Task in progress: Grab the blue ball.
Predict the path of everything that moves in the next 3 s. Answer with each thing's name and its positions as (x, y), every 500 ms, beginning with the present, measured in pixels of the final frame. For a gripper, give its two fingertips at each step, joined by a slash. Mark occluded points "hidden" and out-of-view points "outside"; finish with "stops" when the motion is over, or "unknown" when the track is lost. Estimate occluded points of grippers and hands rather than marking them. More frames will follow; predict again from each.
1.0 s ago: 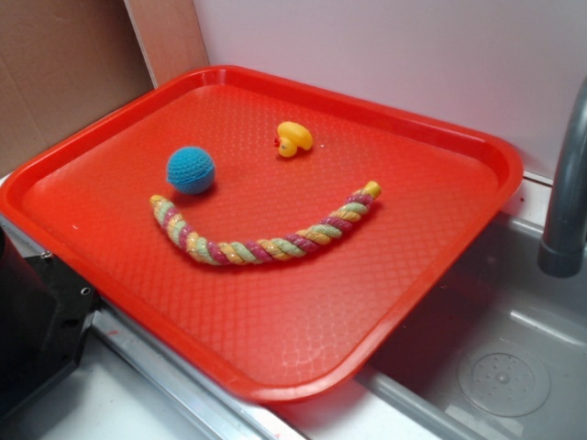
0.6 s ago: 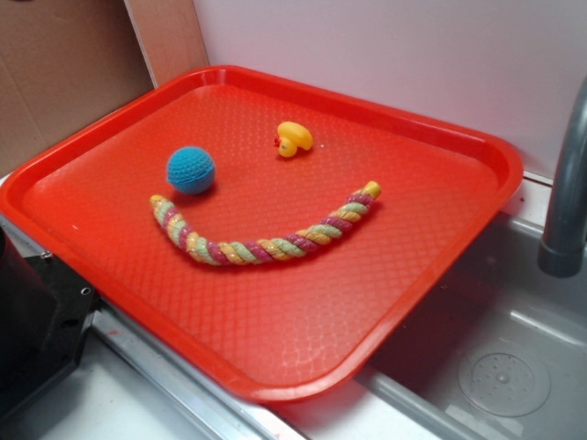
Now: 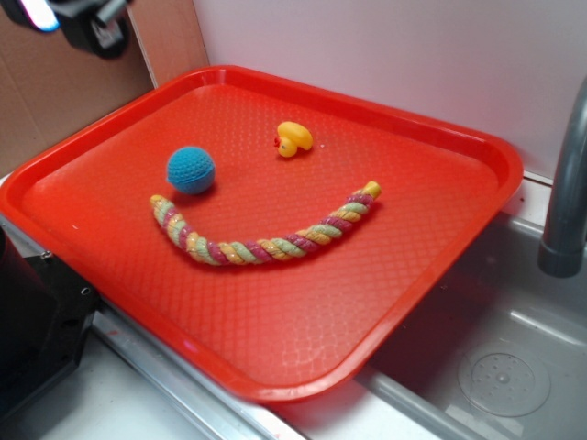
blue crocheted ball: (191, 170) (191, 170) (191, 170) (189, 169) (182, 167) (167, 104) (152, 41)
robot's right gripper: (59, 31)/(113, 48) (104, 111)/(167, 123) (145, 161)/(204, 175) (161, 175)/(213, 188) (164, 175)/(195, 184) (155, 127)/(179, 138) (141, 49)/(166, 55)

